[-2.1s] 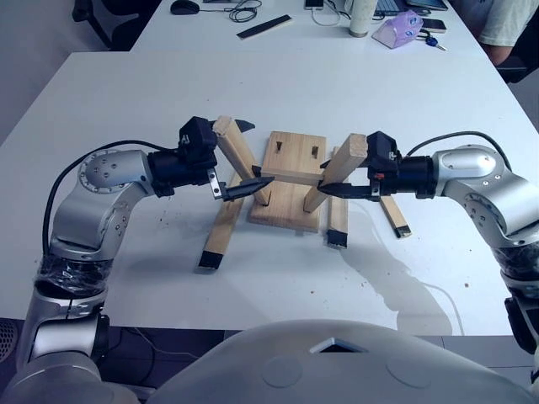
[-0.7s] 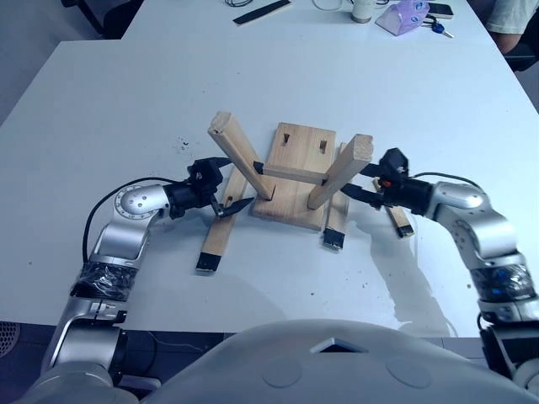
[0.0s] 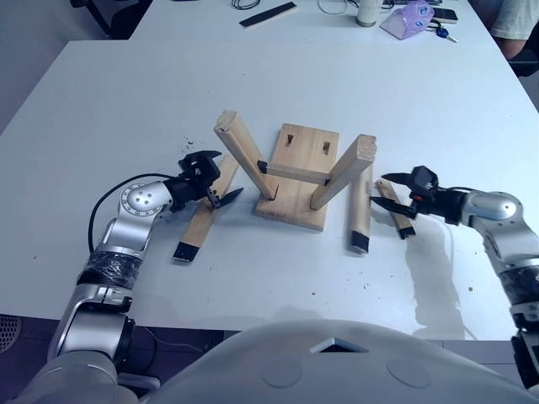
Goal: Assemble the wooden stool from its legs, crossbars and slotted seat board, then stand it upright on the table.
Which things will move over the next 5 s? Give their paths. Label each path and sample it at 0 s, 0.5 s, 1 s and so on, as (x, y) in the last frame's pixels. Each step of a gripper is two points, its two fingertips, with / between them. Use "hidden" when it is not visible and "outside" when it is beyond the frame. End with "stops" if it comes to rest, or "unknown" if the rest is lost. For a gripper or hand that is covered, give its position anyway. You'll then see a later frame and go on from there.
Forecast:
partly assembled wooden stool: (295, 171) (304, 175) (312, 180) (323, 185) (325, 197) (325, 203) (318, 166) (314, 185) (311, 186) (307, 180) (302, 178)
slotted wooden leg with black tip: (361, 199) (375, 194) (390, 189) (403, 185) stops
short wooden crossbar: (396, 209) (405, 212) (413, 216) (421, 219) stops
left gripper: (244, 188)/(222, 153) (260, 183)/(238, 146) (276, 178)/(253, 138) (292, 177)/(269, 135) (294, 171)/(272, 125) (293, 166)/(282, 119) (281, 175)/(280, 130) (284, 208)/(277, 162) (283, 205)/(275, 159) (281, 195)/(272, 150) (279, 200)/(265, 156)
right gripper: (369, 198)/(381, 176) (367, 199)/(381, 178) (365, 200)/(381, 179) (365, 202)/(383, 183) (361, 261)/(368, 235) (338, 286)/(342, 256) (347, 205)/(362, 182) (361, 165)/(382, 146) (349, 184)/(368, 165) (335, 206)/(350, 187) (339, 196)/(355, 178)

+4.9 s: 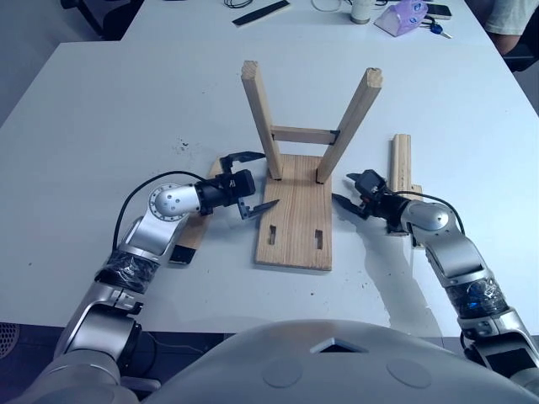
slotted wooden leg with black tip: (403, 185) (403, 185) (403, 185) (391, 183) (375, 179) stops
short wooden crossbar: (420, 218) (420, 218) (420, 218) (420, 218) (420, 218) (420, 218) (420, 218) (419, 217) (413, 215) (388, 197) (351, 168)
left gripper: (280, 199)/(267, 155) (278, 204)/(259, 163) (277, 207)/(256, 167) (279, 211)/(259, 170) (283, 212)/(264, 171) (286, 209)/(266, 168) (288, 208)/(267, 167) (286, 210)/(264, 170) (282, 200)/(255, 162) (294, 184)/(270, 147) (317, 169)/(303, 131)
right gripper: (332, 194)/(346, 175) (366, 204)/(391, 191) (372, 218)/(402, 209) (355, 236)/(383, 227) (345, 237)/(370, 226) (352, 208)/(384, 203) (367, 190)/(403, 189) (391, 211)/(427, 211) (402, 225)/(425, 228) (390, 217)/(404, 214) (368, 204)/(377, 190)

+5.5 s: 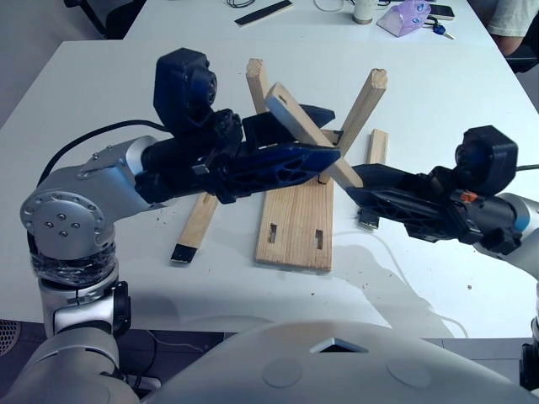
slotted wooden leg with black tip: (204, 209) (204, 209) (204, 209) (209, 208) (215, 208) (213, 209) (212, 209) (210, 208) (227, 208) stops
short wooden crossbar: (315, 139) (270, 145) (225, 150) (200, 184) (180, 226) (195, 189) (192, 181) (194, 181) (211, 181) (221, 184) (216, 178)
left gripper: (340, 153)/(335, 114) (292, 153)/(288, 125) (244, 153)/(240, 135) (217, 189)/(216, 173) (195, 233)/(198, 217) (210, 193)/(208, 178) (207, 184)/(205, 171) (211, 185)/(208, 172) (227, 182)/(223, 170) (240, 199)/(232, 179) (218, 99)/(202, 74)
right gripper: (345, 190)/(351, 167) (349, 191)/(358, 169) (354, 192)/(364, 172) (352, 200)/(364, 181) (348, 210)/(361, 191) (344, 215)/(356, 196) (338, 219)/(350, 200) (336, 223)/(349, 205) stops

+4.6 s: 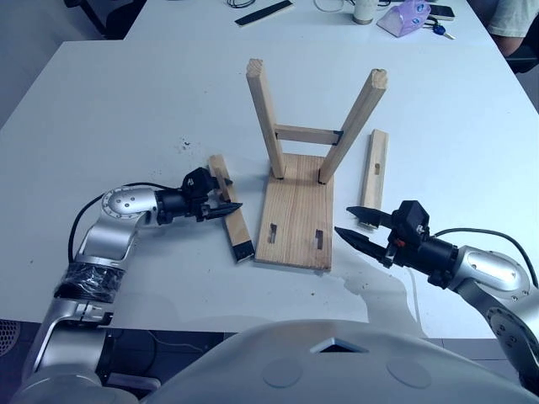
slotted wooden leg with black tip: (231, 208) (228, 205) (228, 205) (228, 205) (224, 204) (219, 203) (218, 203) (217, 203) (214, 200) (193, 141) (217, 56)
short wooden crossbar: (222, 185) (214, 176) (213, 177) (213, 179) (203, 184) (185, 196) (185, 196) (184, 195) (185, 188) (162, 132) (162, 54)
left gripper: (243, 204)/(233, 182) (211, 73)/(195, 47) (240, 85)/(224, 67) (249, 159)/(235, 138) (242, 209)/(233, 182) (195, 230)/(189, 207) (219, 221)/(200, 202) (242, 212)/(211, 198) (220, 221)/(193, 216) (194, 174)/(171, 170) (200, 114)/(179, 104)
right gripper: (334, 227)/(346, 209) (338, 223)/(350, 205) (338, 224)/(349, 206) (339, 229)/(350, 210) (335, 233)/(346, 214) (333, 237)/(344, 218) (332, 241)/(344, 223) (332, 246)/(344, 228) (331, 246)/(344, 227) (335, 234)/(348, 215) (338, 192)/(355, 172)

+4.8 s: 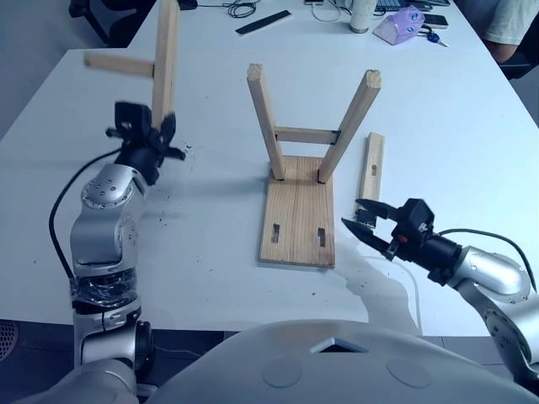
slotted wooden leg with black tip: (166, 59) (294, 52) (393, 50) (386, 65) (391, 77) (369, 102) (385, 143) (394, 181) (377, 212) (365, 232) (366, 230)
short wooden crossbar: (120, 65) (225, 37) (306, 17) (293, 27) (307, 36) (294, 57) (308, 113) (318, 165) (305, 200) (297, 226) (298, 231)
left gripper: (174, 113)/(148, 110) (240, 115)/(224, 93) (291, 118)/(283, 82) (286, 127)/(279, 91) (299, 135)/(293, 103) (287, 147)/(279, 120) (258, 162)/(244, 137) (237, 172)/(218, 150) (243, 167)/(224, 145) (247, 165)/(229, 142) (251, 167)/(233, 144)
right gripper: (341, 219)/(355, 200) (335, 153)/(356, 130) (328, 102)/(356, 76) (319, 111)/(349, 87) (312, 114)/(346, 90) (327, 117)/(345, 86) (348, 161)/(360, 130) (362, 202)/(369, 170) (350, 230)/(354, 198) (339, 250)/(341, 219) (338, 251)/(337, 223)

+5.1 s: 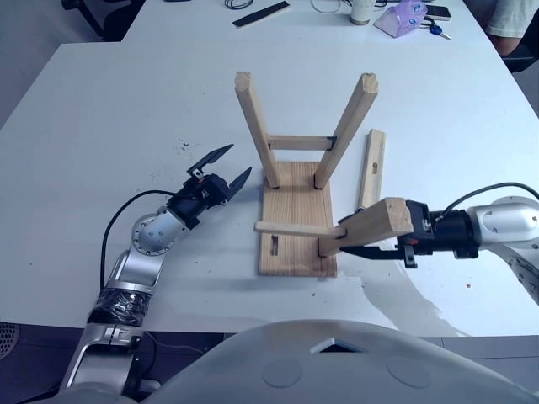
partly assembled wooden stool: (300, 184) (300, 164) (300, 164) (300, 164) (300, 164) (300, 164) (305, 162) stops
slotted wooden leg with black tip: (367, 227) (371, 194) (371, 195) stops
slotted wooden leg with black tip: (375, 179) (375, 179) (375, 179) (374, 177) (373, 172) (406, 151) (498, 55) (476, 58) (321, 74) (292, 81) (276, 94)
short wooden crossbar: (300, 230) (308, 202) stops
left gripper: (252, 167)/(234, 144) (253, 173)/(235, 151) (248, 179)/(229, 158) (255, 179)/(238, 157) (260, 178)/(243, 157) (244, 133)/(220, 117) (275, 58)/(249, 40) (336, 28)/(322, 0) (338, 47)/(333, 10) (327, 96)/(324, 57) (327, 129)/(323, 87)
right gripper: (339, 248)/(339, 221) (358, 217)/(371, 183) (387, 214)/(416, 192) (366, 210)/(397, 196) (364, 198)/(383, 194) (399, 184)/(419, 179) (482, 92)/(514, 96) (475, 88)/(503, 70) (385, 176)/(408, 118) (381, 189)/(400, 132) (382, 215)/(395, 157)

